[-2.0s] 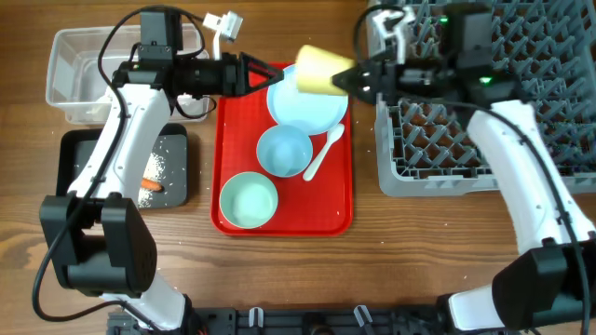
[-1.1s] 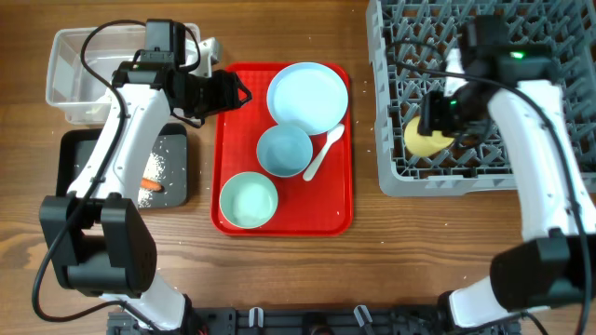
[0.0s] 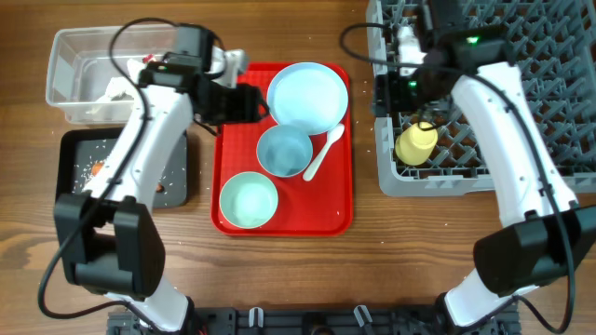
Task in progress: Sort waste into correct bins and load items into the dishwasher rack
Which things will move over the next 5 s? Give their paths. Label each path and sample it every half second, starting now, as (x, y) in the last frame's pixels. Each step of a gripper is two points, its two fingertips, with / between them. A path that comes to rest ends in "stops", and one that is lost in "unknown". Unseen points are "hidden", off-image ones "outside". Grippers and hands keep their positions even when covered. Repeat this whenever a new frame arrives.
light blue bowl: (284, 151) (284, 151) (284, 151) (284, 151) (284, 152) (285, 153) (307, 138) (387, 76) (467, 14) (470, 23) (467, 32)
robot's left gripper: (238, 111)/(264, 109) (246, 135)/(272, 140) (218, 129)/(244, 123) (214, 126)/(241, 119) (214, 127)/(241, 119) (214, 127)/(241, 118) (214, 127)/(242, 118) (208, 126)/(247, 114) (173, 109)/(211, 88) (145, 108)/(180, 80) (145, 108)/(180, 80)
robot's right gripper: (375, 109)/(412, 109) (330, 98)/(362, 95) (306, 134)/(322, 132) (305, 134)/(318, 132) (300, 139)/(312, 136) (307, 142)/(309, 142) (311, 147)/(311, 147) (435, 30)/(435, 30) outside (478, 19)/(479, 19) (474, 32)/(475, 32)

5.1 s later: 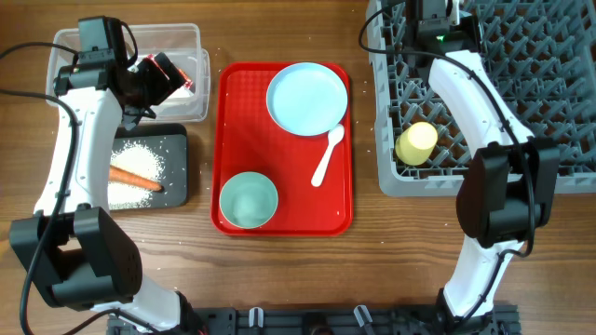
light blue bowl: (467, 33) (468, 33) (470, 25) (459, 23) (437, 35) (423, 53) stops
mint green bowl: (249, 199) (249, 199) (249, 199) (249, 199) (249, 199) (249, 199) (249, 199) (249, 199) (252, 190) (258, 177) hidden
robot's right gripper: (474, 33)/(474, 33) (478, 34)/(478, 34) (483, 6)/(483, 6) (470, 9)/(470, 9) (416, 28)/(428, 16) (401, 34)/(429, 7) (287, 128)/(312, 101) (261, 183)/(278, 176) (272, 188)/(272, 188) (346, 102)/(346, 102) (495, 82)/(495, 82)

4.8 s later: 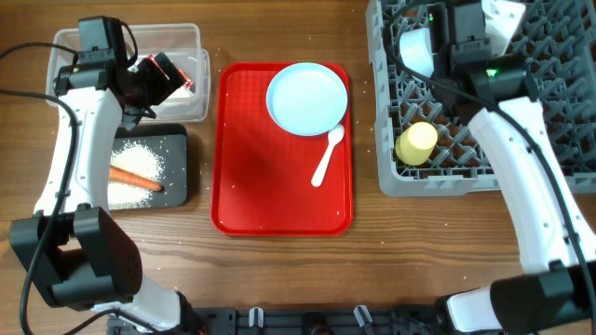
mint green bowl: hidden (479, 80) (488, 79) (475, 80) (471, 81) (474, 82) (475, 81) (474, 82) (467, 84) (458, 90) (440, 104)
robot's right gripper: (497, 62)/(498, 63) (490, 89)/(491, 89) (501, 81)/(501, 81) (479, 79)/(479, 79) (479, 80)/(480, 80) (484, 87)/(485, 87) (477, 89)/(477, 89) (483, 76)/(483, 76) (476, 80)/(476, 80) (456, 85)/(457, 84) (403, 107)/(435, 80)

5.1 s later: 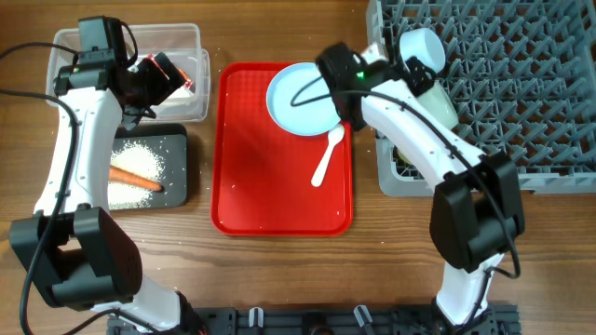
light blue plate: (307, 99) (307, 99) (307, 99) (307, 99) (307, 99) (307, 99) (306, 103) (306, 107) (307, 109) (297, 128) (317, 60)
white plastic spoon: (328, 154) (328, 154) (328, 154) (328, 154) (328, 154) (328, 155) (327, 158) (327, 161) (327, 162) (329, 167) (329, 167)
robot's right gripper: (395, 99)/(430, 72) (270, 84)/(292, 72) (301, 119)/(314, 121) (323, 113)/(336, 117) (306, 117)/(325, 112) (304, 128)/(318, 116) (309, 137)/(319, 128) (319, 117)/(334, 116) (335, 130)/(347, 130) (335, 126)/(336, 126) (369, 51)/(369, 51)

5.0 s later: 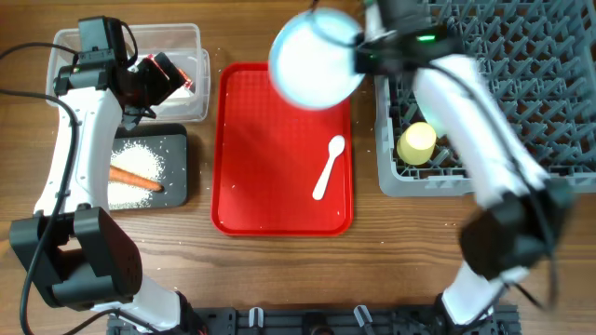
light blue plate: (317, 60) (503, 25) (500, 40) (495, 54) (486, 62) stops
white plastic spoon: (329, 167) (329, 167) (329, 167) (329, 167) (329, 167) (329, 167) (329, 167) (330, 166) (337, 164) (372, 123) (461, 100)
robot's right gripper: (369, 51)/(369, 51) (567, 22)/(568, 22) (571, 31)/(572, 31) (544, 39)/(550, 39) (484, 36)/(537, 28) (321, 116)/(349, 115) (315, 169)/(341, 168) (319, 151)/(343, 149) (329, 142)/(336, 141) (325, 112)/(327, 112) (479, 49)/(481, 48)

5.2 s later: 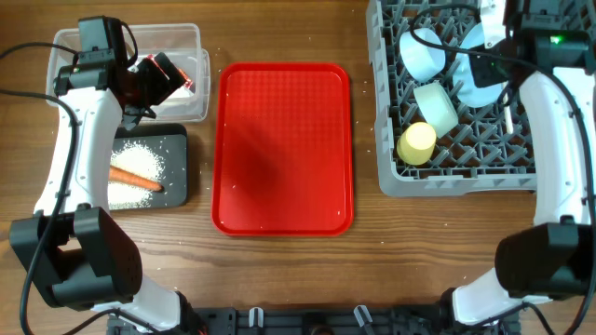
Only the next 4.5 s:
white plastic spoon: (506, 102) (494, 119) (482, 135) (477, 141) stops
robot's left gripper: (145, 109)/(180, 80) (145, 109)/(180, 79) (145, 109)/(180, 80) (145, 109)/(180, 80) (145, 109)/(180, 80) (145, 109)/(180, 80) (145, 108)/(180, 79) (147, 112)/(182, 83) (154, 101)/(198, 89) (157, 175)/(201, 168)
robot's right gripper: (491, 62)/(494, 61) (468, 74)/(488, 70) outside outside (456, 93)/(523, 81) (423, 167)/(475, 160) (426, 171)/(474, 168) stops

